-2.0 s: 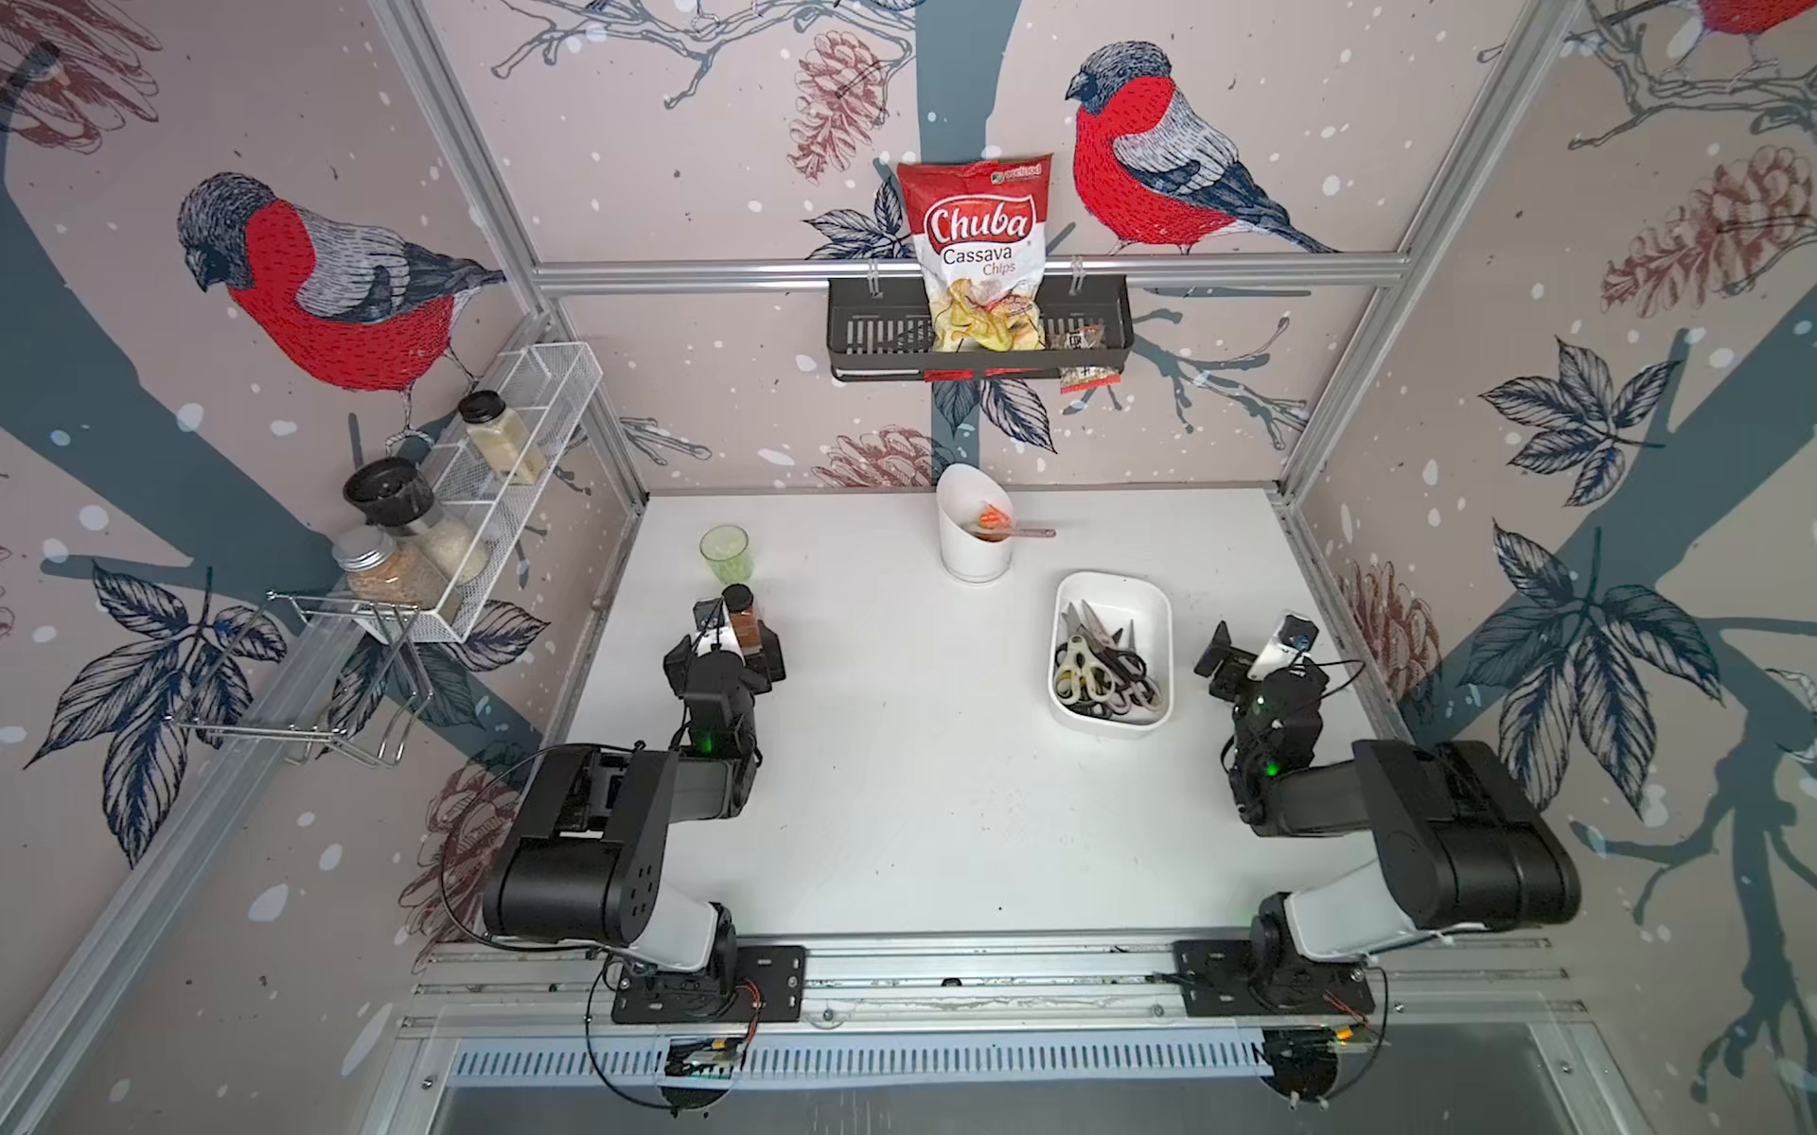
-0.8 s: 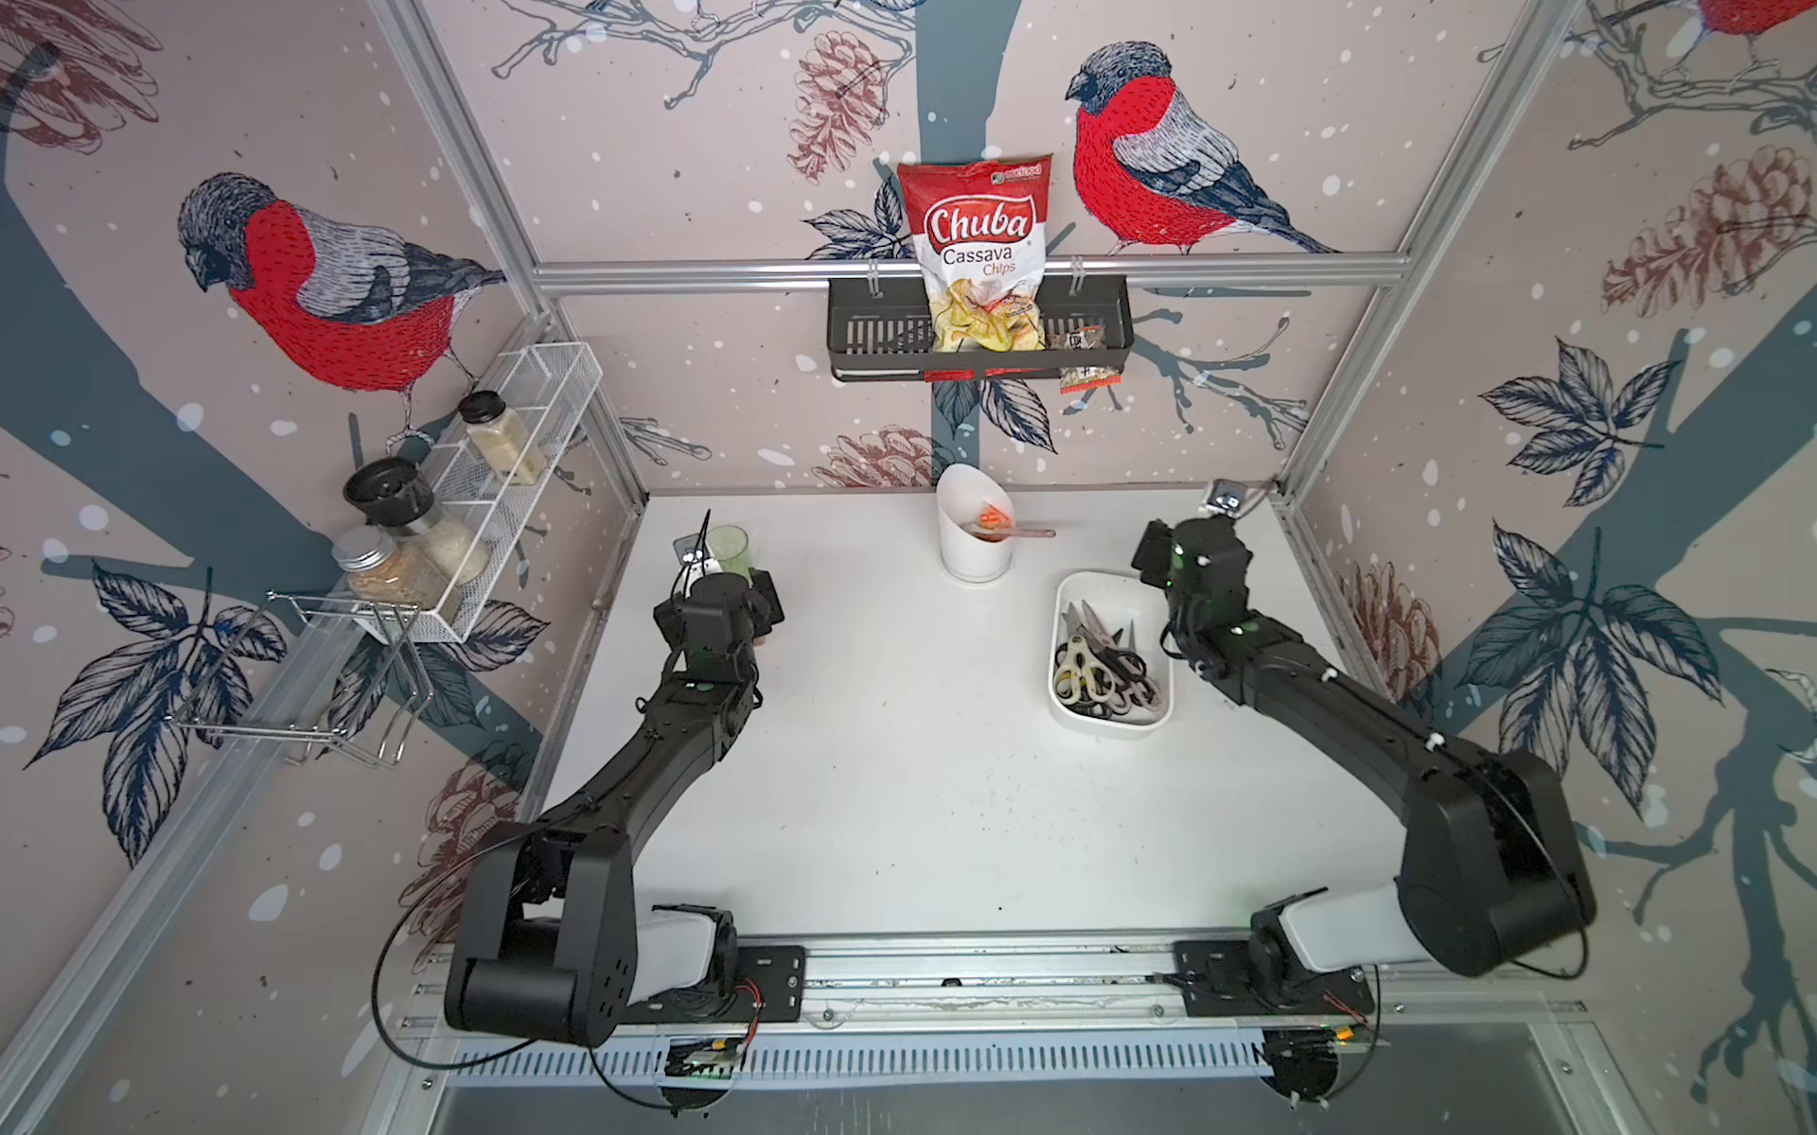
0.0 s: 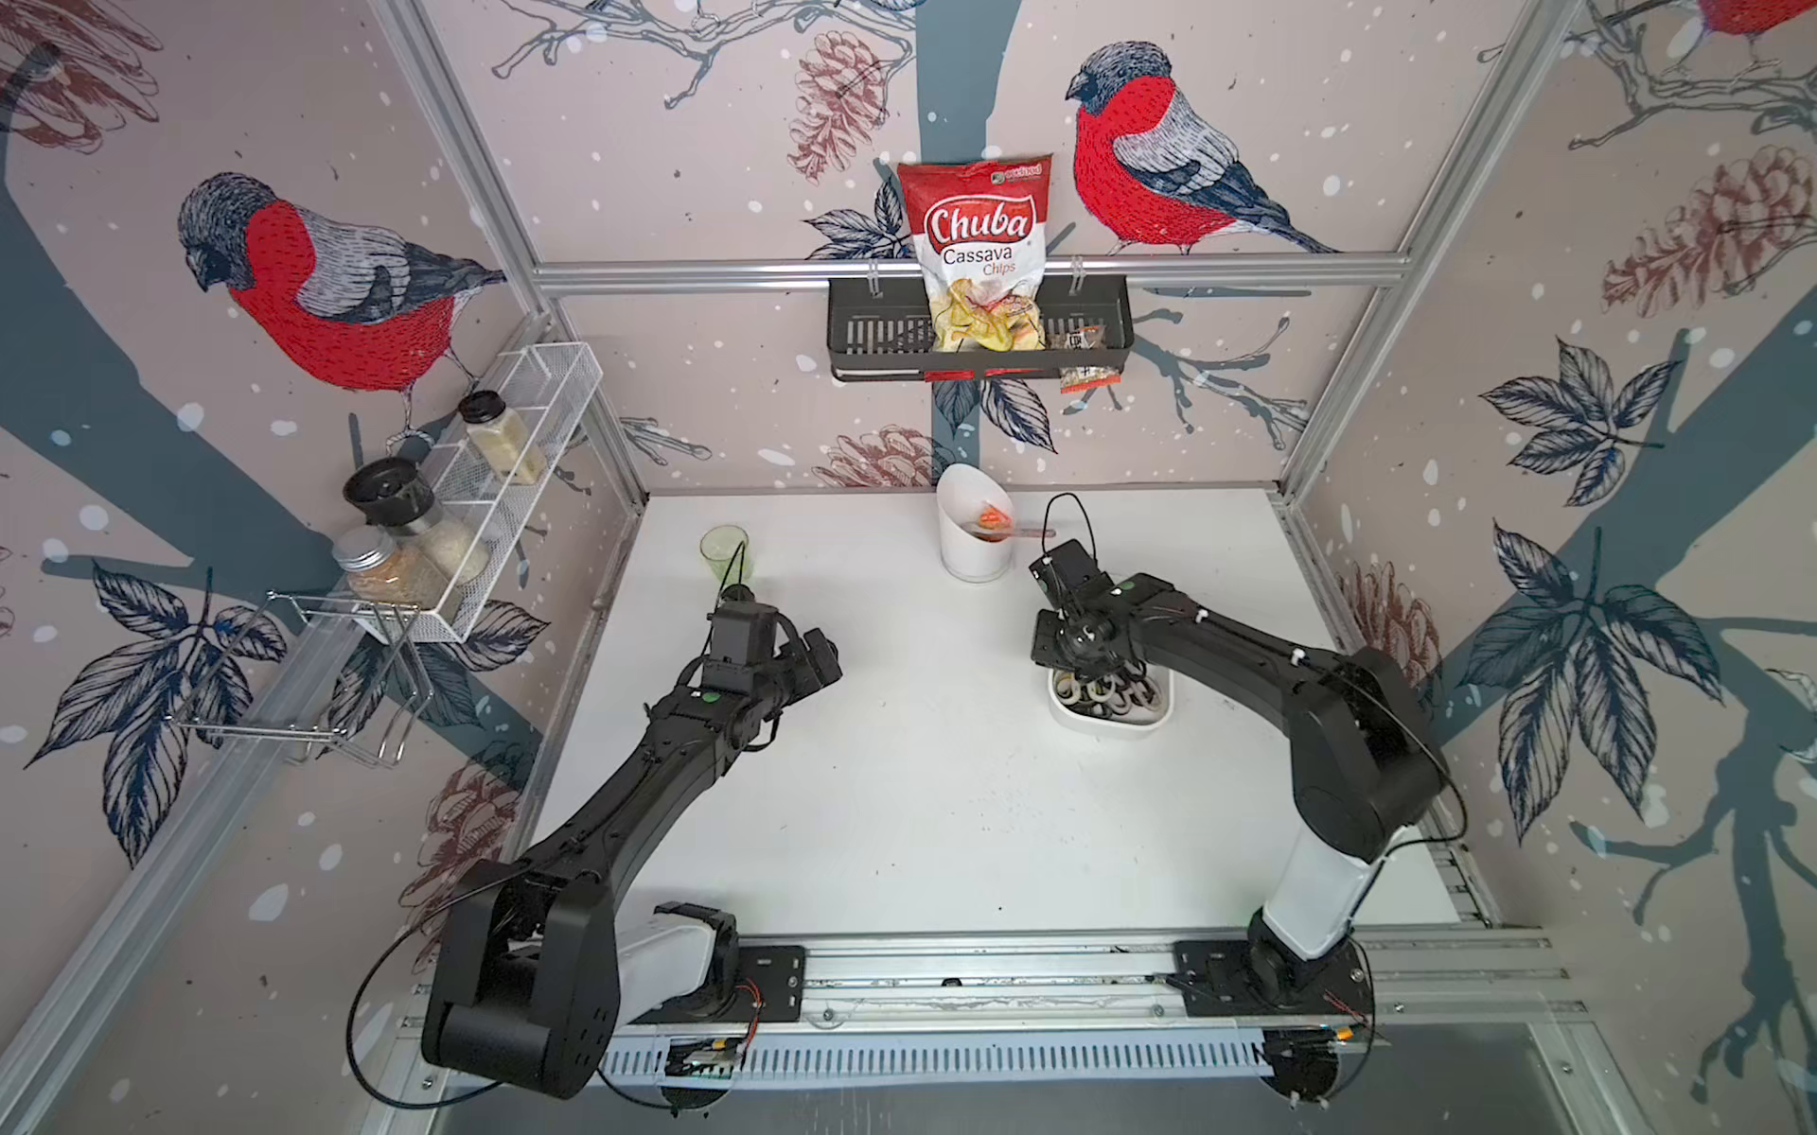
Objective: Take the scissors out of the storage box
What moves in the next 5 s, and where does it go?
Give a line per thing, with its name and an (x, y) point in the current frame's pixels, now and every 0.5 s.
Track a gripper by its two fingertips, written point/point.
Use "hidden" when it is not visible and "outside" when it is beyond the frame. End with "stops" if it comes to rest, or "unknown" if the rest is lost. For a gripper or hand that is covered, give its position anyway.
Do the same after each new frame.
white storage box: (1110, 653) (1110, 650) (1110, 650) (1110, 650) (1101, 644) (1167, 661) (1183, 666) stops
cream-handled scissors: (1079, 658) (1079, 656) (1079, 655) (1079, 655) (1073, 650) (1139, 667) (1153, 672) (1155, 672) (1155, 672) (1165, 636) (1063, 648)
black-handled scissors: (1119, 658) (1119, 656) (1119, 655) (1119, 655) (1110, 650) (1178, 667) stops
pink scissors: (1113, 655) (1113, 653) (1113, 653) (1113, 653) (1104, 650) (1173, 664) (1187, 669) stops
black and yellow scissors: (1087, 670) (1087, 667) (1087, 667) (1087, 667) (1079, 661) (1144, 678) (1158, 683) (1161, 684) (1161, 684) (1159, 677) hidden
robot's right gripper: (1044, 650)/(1068, 656) (1081, 643)/(1083, 644) (1121, 650)/(1133, 653) (1047, 646)/(1075, 650) (1040, 640)/(1045, 642) (1107, 652)/(1112, 653) (1119, 651)/(1149, 658) (1182, 683)/(1200, 690) (1179, 698)/(1191, 703) (1191, 681)/(1195, 682) (1101, 677)/(1106, 678)

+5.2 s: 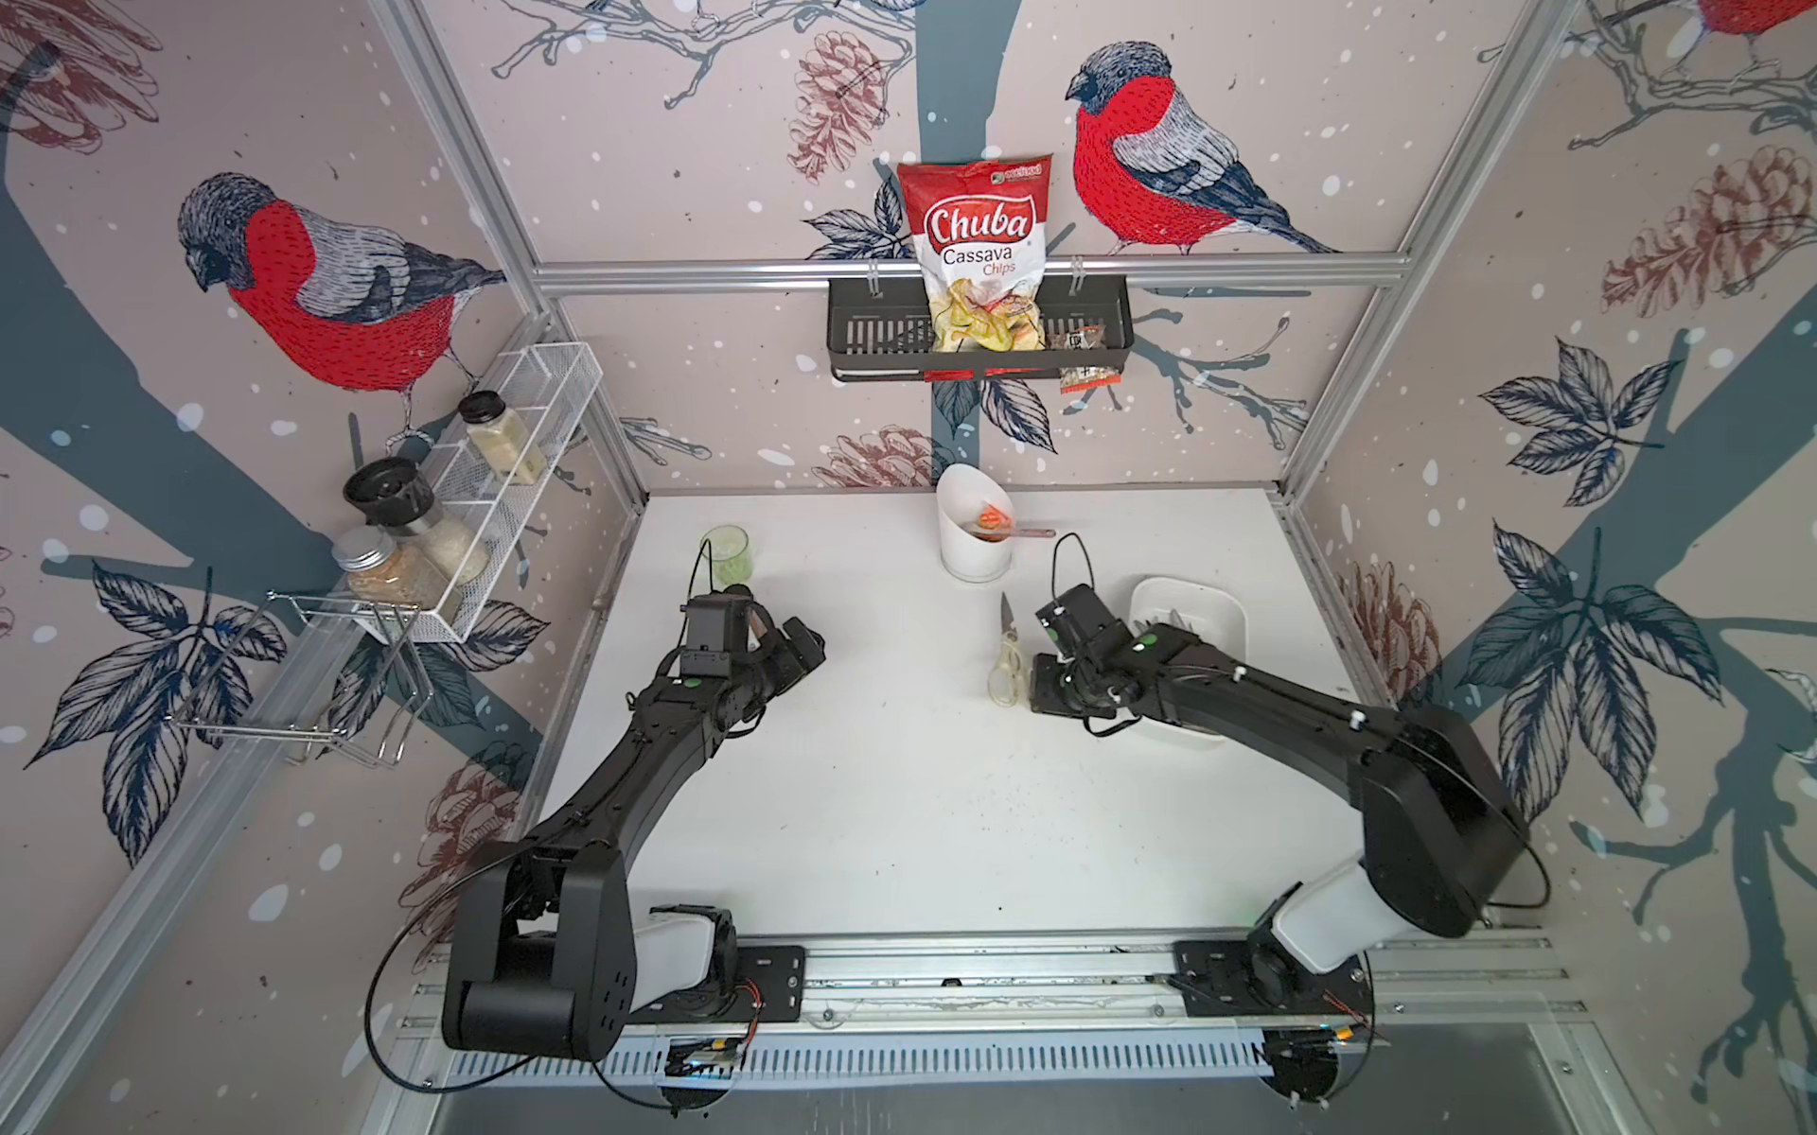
cream-handled scissors: (1011, 658) (897, 644) (880, 634) stops
robot's left gripper: (773, 680)/(820, 641) (747, 694)/(797, 656) (735, 697)/(788, 660) (741, 709)/(794, 674) (741, 712)/(794, 677) (747, 711)/(798, 676) (804, 703)/(856, 677) (863, 687)/(917, 665) (889, 655)/(944, 635) stops
robot's right gripper: (1040, 694)/(1045, 695) (912, 673)/(916, 673) (902, 665)/(906, 665) (903, 664)/(907, 664) (900, 661)/(908, 662) (903, 650)/(920, 652) (973, 640)/(991, 643) (1147, 647)/(1165, 655) (1214, 661)/(1231, 670) (1217, 662)/(1235, 669) (1213, 680)/(1232, 687)

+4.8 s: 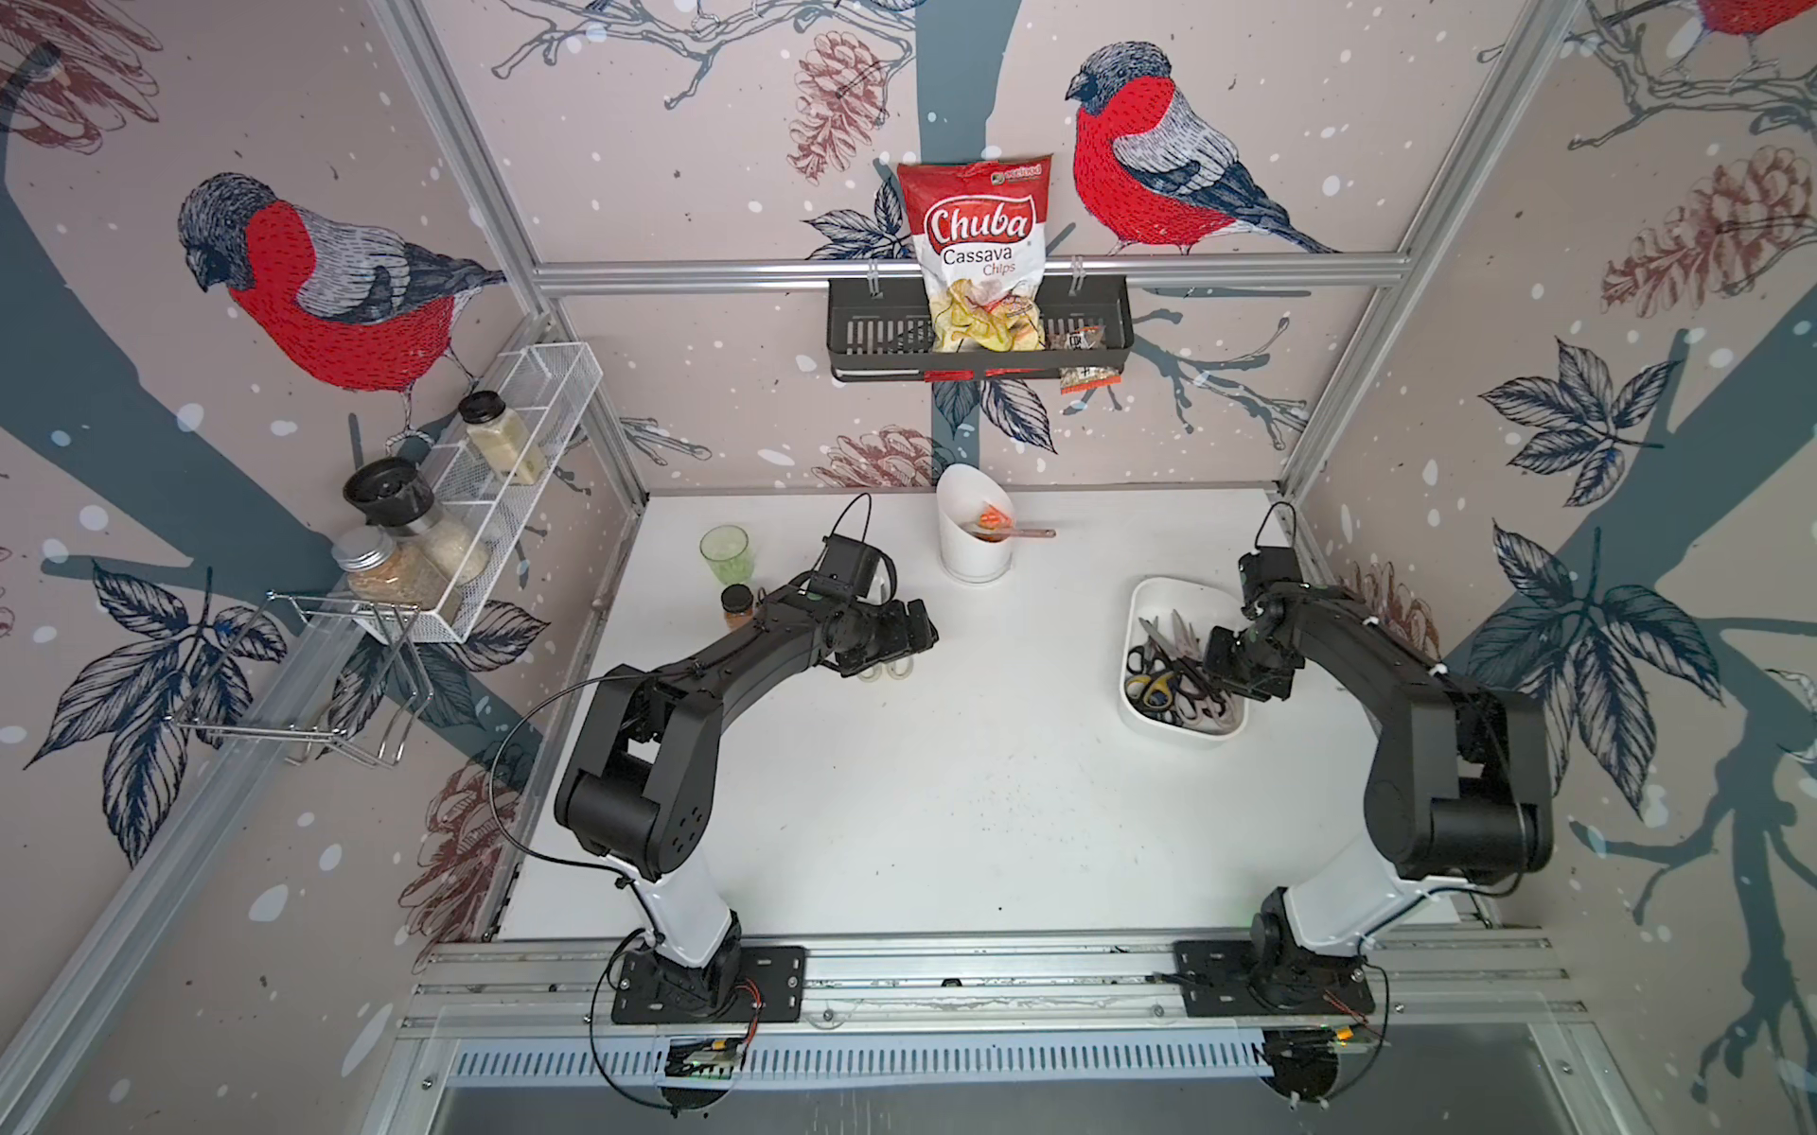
black-handled scissors: (1192, 667) (1182, 659) (1137, 660) (1068, 669) (974, 661) (945, 641) stops
robot's left gripper: (882, 655)/(935, 636) (866, 655)/(919, 635) (859, 665)/(912, 642) (835, 668)/(887, 640) (810, 664)/(864, 639) (801, 675)/(857, 653) (799, 687)/(856, 664) (800, 685)/(856, 663) (802, 684)/(858, 662) (845, 693)/(899, 677) (886, 692)/(941, 677)
robot's right gripper: (1214, 682)/(1233, 689) (1211, 677)/(1224, 681) (1212, 664)/(1217, 666) (1123, 692)/(1128, 694) (996, 689)/(1001, 691) (958, 667)/(962, 670) (962, 671)/(966, 673) (956, 669)/(967, 674) (952, 651)/(979, 663) (1025, 654)/(1053, 665) (1155, 654)/(1181, 669)

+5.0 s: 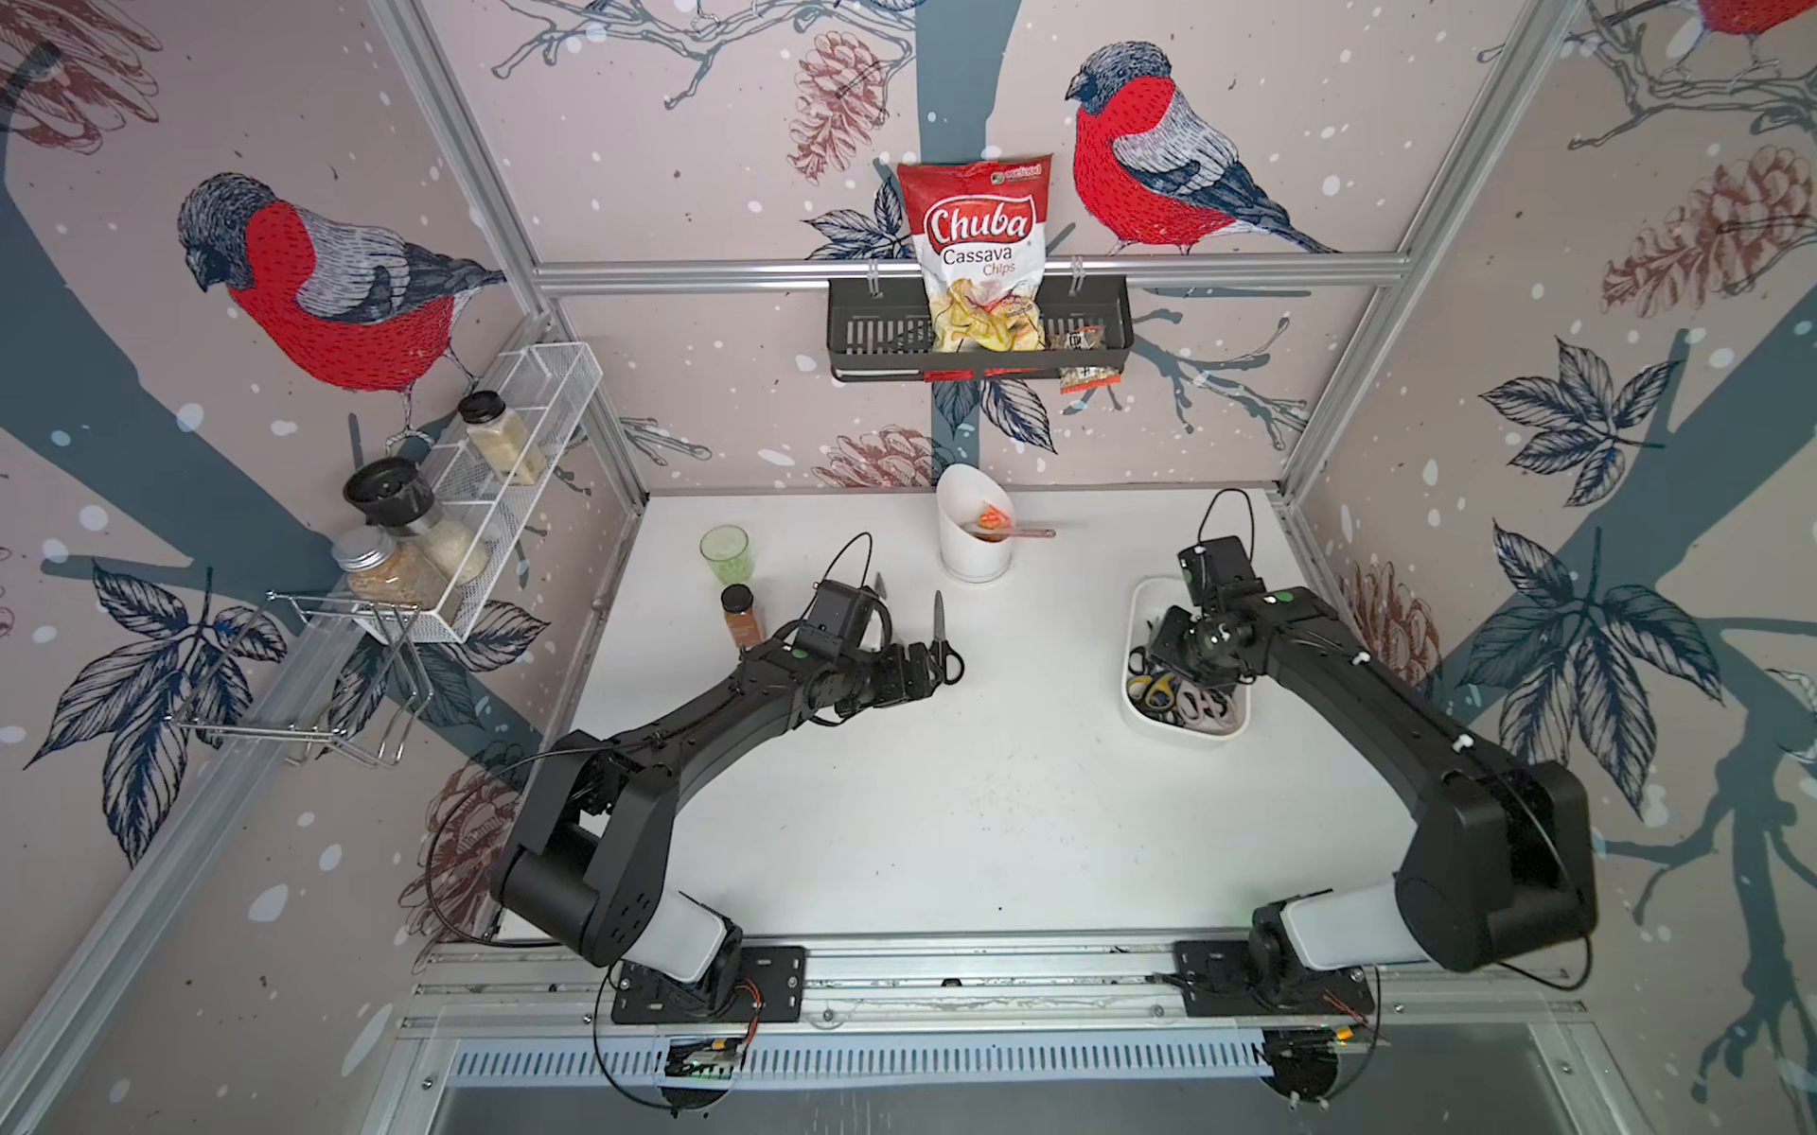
pink scissors: (1192, 667) (1192, 667) (1192, 667) (1192, 667) (1192, 667) (1192, 667) (1194, 665) (1199, 655) (1185, 644) (1106, 629) (1005, 630)
robot's left gripper: (886, 692)/(941, 677) (895, 685)/(950, 670) (885, 686)/(941, 671) (885, 690)/(941, 675) (885, 681)/(942, 666) (885, 679)/(942, 664) (882, 683)/(939, 668) (878, 682)/(935, 666) (867, 681)/(923, 662) (830, 687)/(883, 661) (804, 690)/(858, 663)
robot's right gripper: (1154, 654)/(1181, 669) (1184, 690)/(1208, 704) (1164, 690)/(1183, 701) (1156, 693)/(1174, 703) (1154, 692)/(1173, 703) (1162, 688)/(1172, 694) (1167, 689)/(1173, 692) (1178, 679)/(1181, 681) (1172, 675)/(1175, 677) (1092, 658)/(1096, 660) (984, 657)/(987, 659)

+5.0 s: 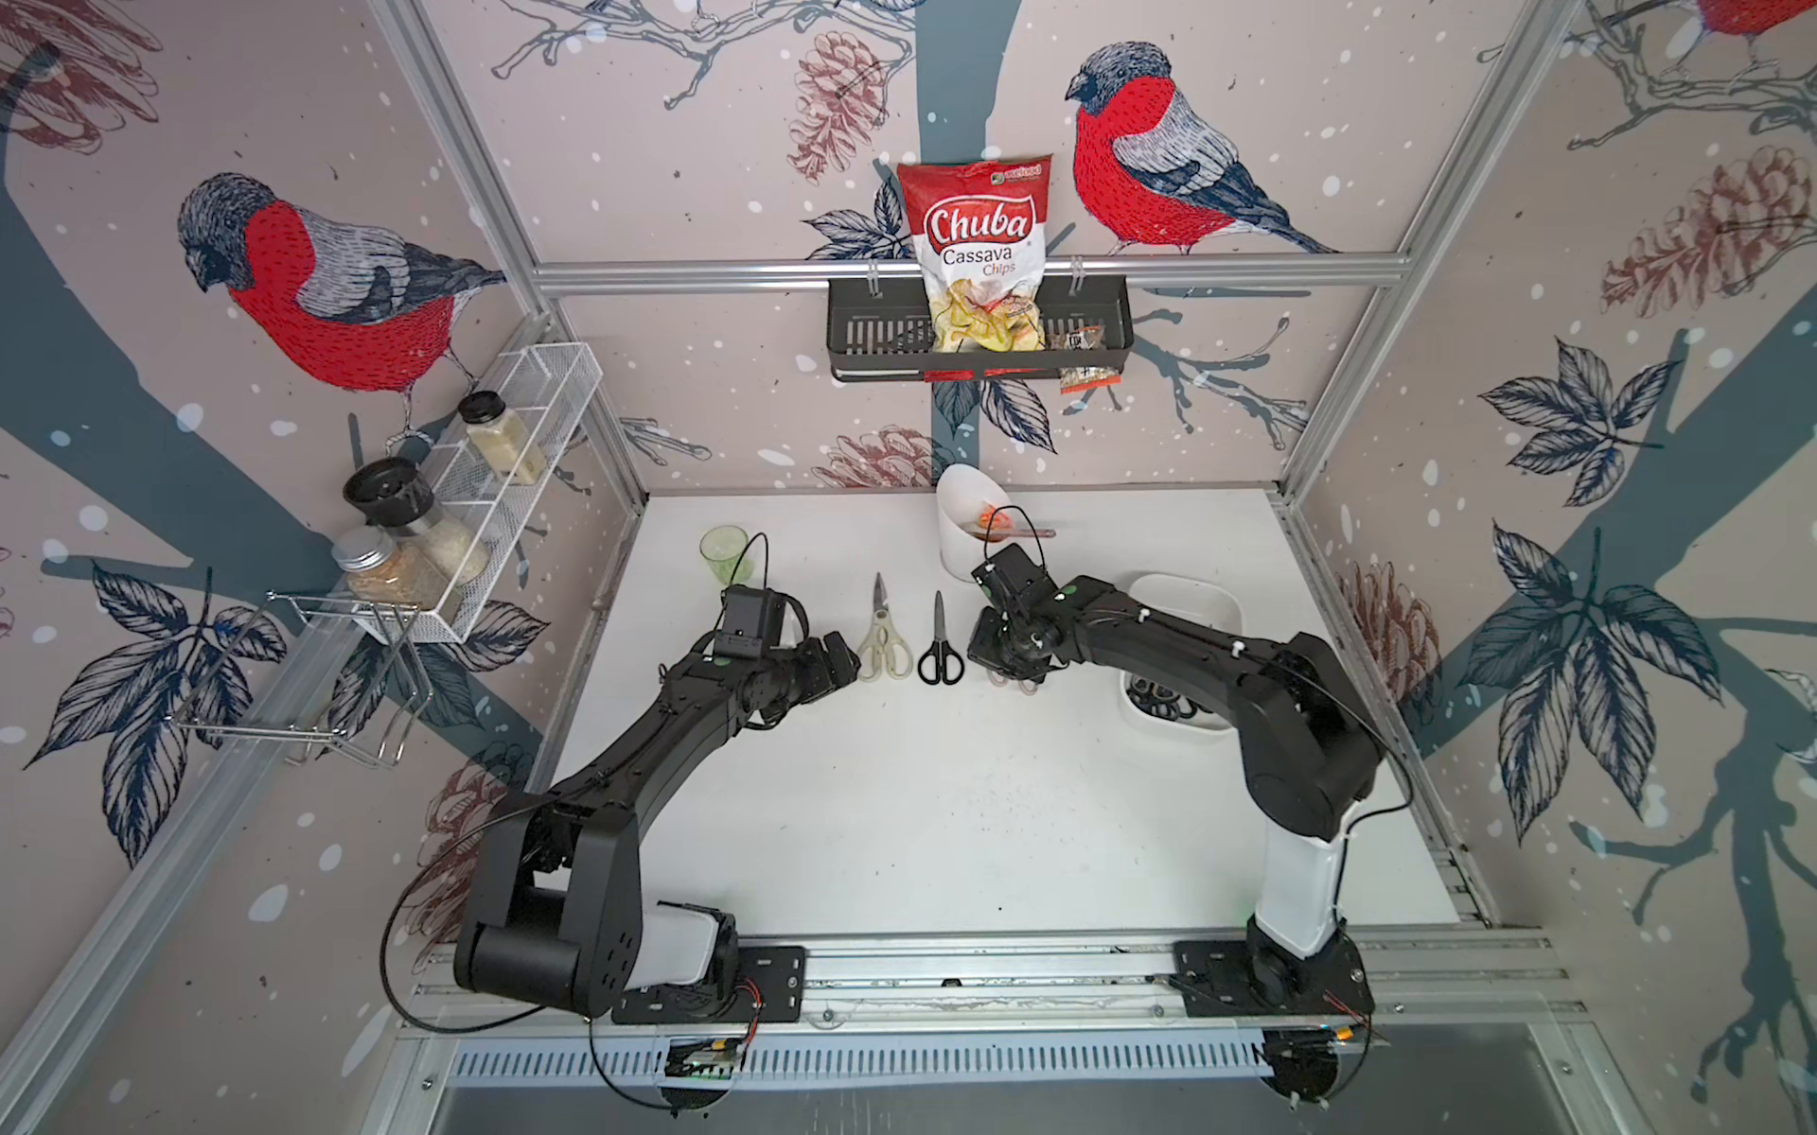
robot's left gripper: (804, 690)/(858, 663) (796, 702)/(851, 677) (794, 705)/(850, 680) (794, 705)/(849, 679) (804, 701)/(857, 675) (848, 706)/(902, 688) (892, 674)/(945, 658) (883, 677)/(939, 661) (868, 694)/(925, 678) (863, 692)/(920, 676) (858, 684)/(912, 663)
robot's right gripper: (984, 657)/(987, 659) (971, 652)/(974, 653) (973, 659)/(977, 661) (970, 658)/(981, 662) (970, 635)/(989, 641) (1053, 653)/(1072, 661) (1153, 657)/(1172, 668) (1152, 680)/(1173, 690) (1138, 686)/(1158, 694) (1148, 690)/(1155, 693) (1158, 654)/(1167, 657)

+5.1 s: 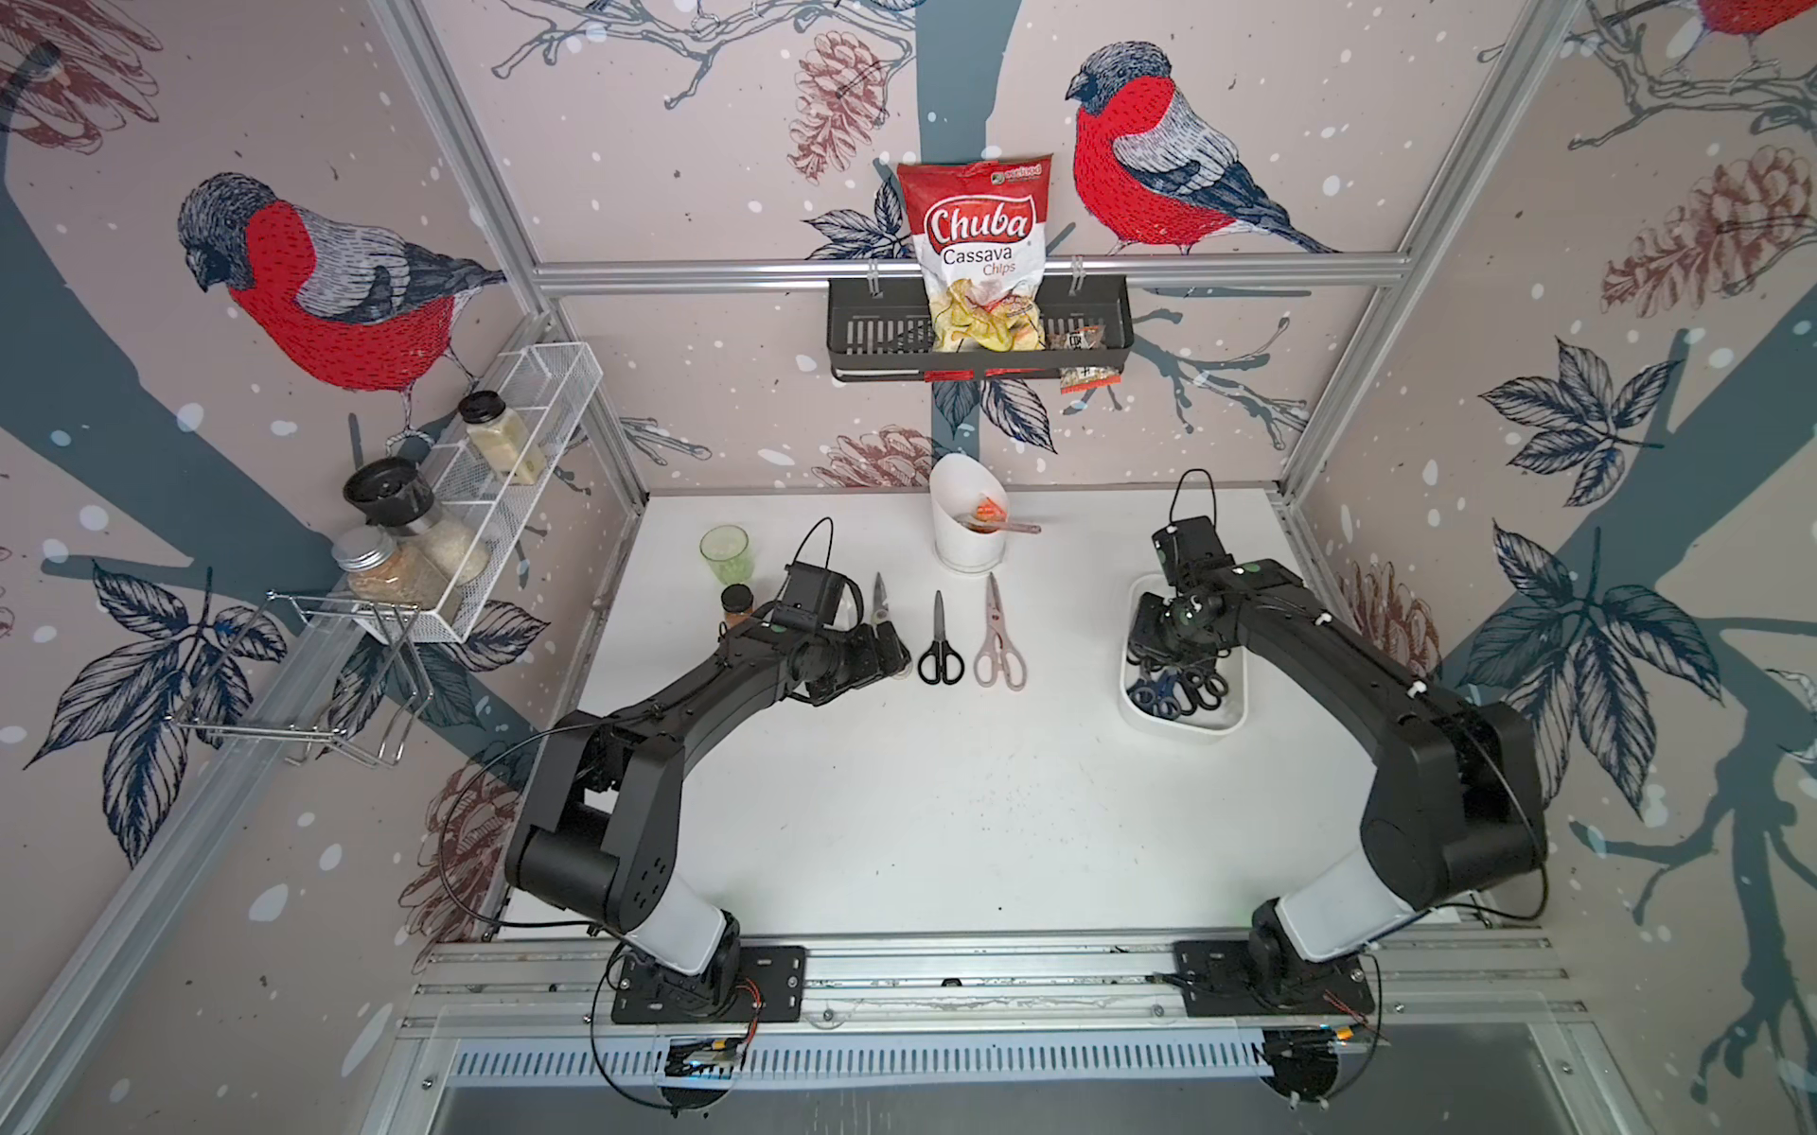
black and yellow scissors: (1153, 633) (1053, 638) stops
robot's left gripper: (855, 681)/(908, 658) (825, 682)/(879, 655) (807, 693)/(861, 664) (804, 692)/(858, 662) (805, 692)/(859, 662) (819, 685)/(871, 655) (844, 671)/(895, 643) stops
robot's right gripper: (1144, 645)/(1153, 649) (1044, 659)/(1052, 659) (1055, 661)/(1063, 660) (1046, 667)/(1054, 666) (1036, 640)/(1059, 638) (1121, 617)/(1145, 625) (1146, 648)/(1171, 659) (1136, 641)/(1157, 650) stops

